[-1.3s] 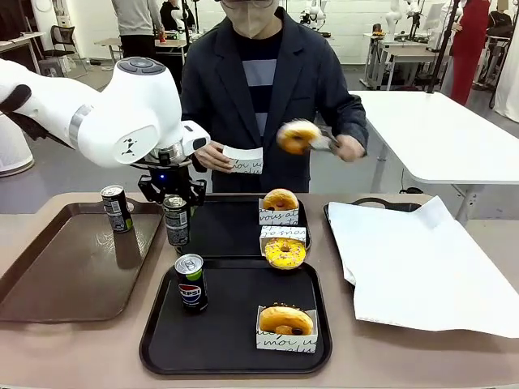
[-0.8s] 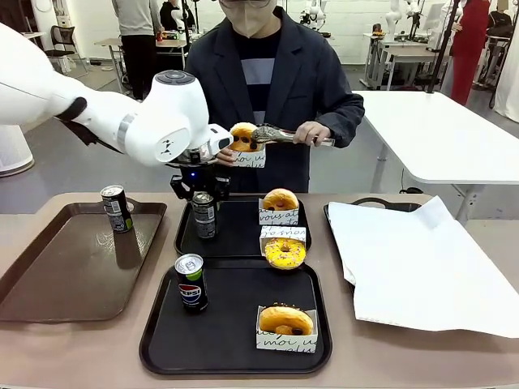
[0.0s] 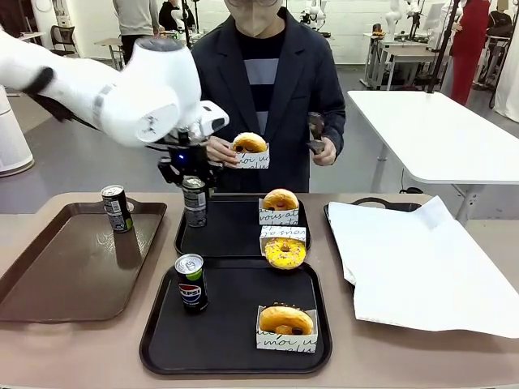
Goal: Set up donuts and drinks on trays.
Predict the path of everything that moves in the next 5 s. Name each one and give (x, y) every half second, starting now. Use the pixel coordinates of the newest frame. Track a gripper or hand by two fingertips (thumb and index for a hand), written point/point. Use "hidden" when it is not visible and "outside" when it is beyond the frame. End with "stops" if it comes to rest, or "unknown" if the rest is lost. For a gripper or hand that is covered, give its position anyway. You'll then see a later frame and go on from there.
black soda can: (195, 202) (151, 203) (141, 206) (143, 207) (162, 211) (196, 220) (202, 225) stops
white glazed donut: (249, 148) (260, 186) (283, 277) (285, 280) stops
printed paper donut holder: (250, 156) (262, 199) (283, 286) stops
metal tongs: (316, 135) (334, 142) (336, 144) (328, 144) (314, 142) (308, 141) (311, 142) (318, 144) (321, 145) stops
human hand on the left: (233, 145)/(238, 155) (242, 185)/(246, 198) (256, 251)/(257, 271) (222, 196)/(220, 205) (199, 195)/(195, 204) outside outside outside outside outside outside
human hand on the right: (322, 141)/(312, 155) (323, 143)/(316, 154) (324, 142)/(317, 155) (315, 145)/(309, 158) (302, 145)/(295, 160) (297, 144)/(291, 160) (300, 145)/(293, 161) (308, 146)/(300, 162) (311, 146)/(304, 163) stops
robot's left gripper: (210, 196)/(189, 194) (166, 194)/(142, 190) (161, 198)/(136, 194) (161, 197)/(137, 194) (172, 202)/(148, 199) (213, 214)/(193, 211) (219, 219)/(198, 214) (226, 206)/(193, 198) (174, 202)/(136, 191) (135, 224)/(95, 214) (138, 221)/(98, 212)

